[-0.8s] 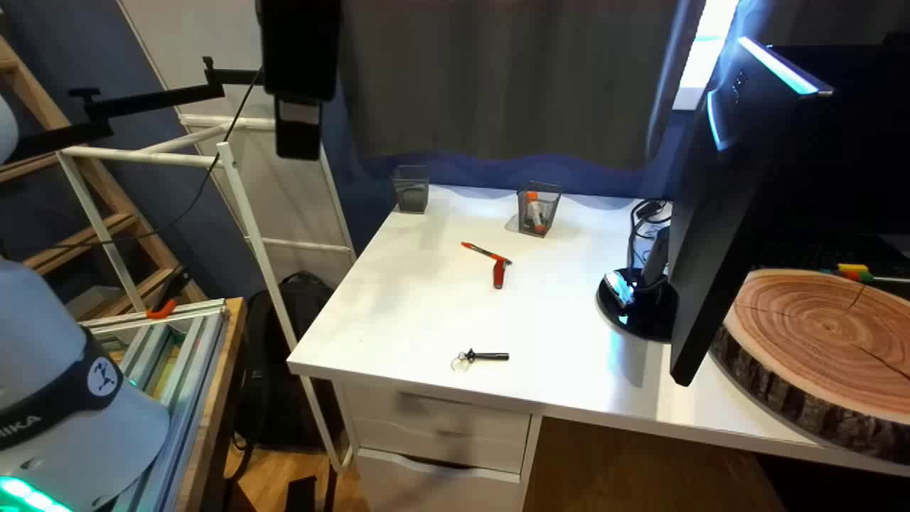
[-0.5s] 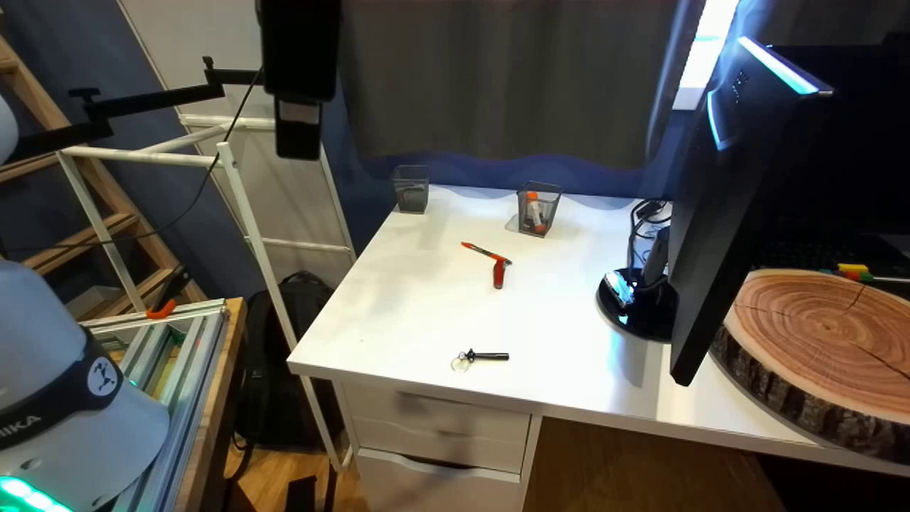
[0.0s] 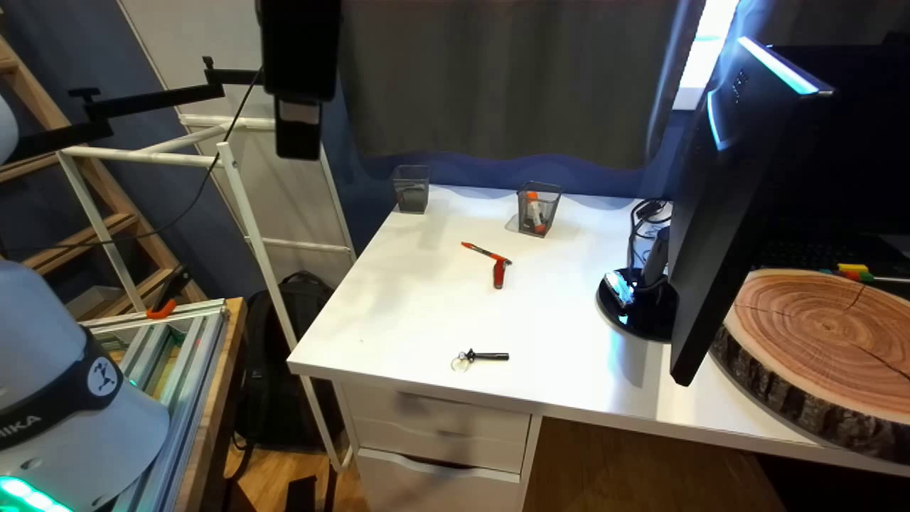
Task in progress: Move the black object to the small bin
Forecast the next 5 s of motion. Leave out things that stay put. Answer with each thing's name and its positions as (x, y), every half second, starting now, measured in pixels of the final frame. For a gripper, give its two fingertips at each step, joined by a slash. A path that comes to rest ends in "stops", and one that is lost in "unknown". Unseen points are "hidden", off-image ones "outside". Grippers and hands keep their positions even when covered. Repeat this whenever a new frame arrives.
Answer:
gripper: (297, 159)/(300, 89) (297, 159)/(300, 89) (302, 159)/(305, 91) (394, 204)/(391, 153) (429, 241)/(422, 193) (452, 257)/(445, 208) (448, 310)/(444, 264) (466, 325)/(462, 279) (495, 363)/(490, 317) (525, 408)/(519, 365) (517, 370)/(507, 326)

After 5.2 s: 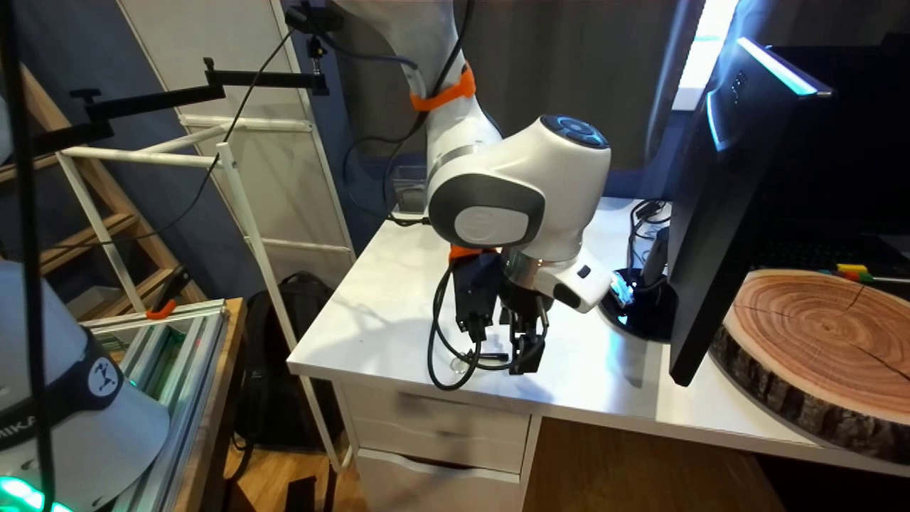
black rod with key ring: (482, 357) (482, 357) (482, 357) (482, 357) (482, 357) (482, 357) (490, 343) (525, 277) (516, 243) (561, 157) (556, 158)
gripper: (516, 372)/(507, 327) (490, 342)/(484, 307) (483, 344)/(482, 308) (487, 350)/(486, 310) (494, 365)/(494, 324) (502, 366)/(502, 344) (511, 355)/(511, 349) (550, 281)/(549, 275) (538, 245)/(538, 239) (586, 150)/(585, 144) (580, 152)/(578, 147)

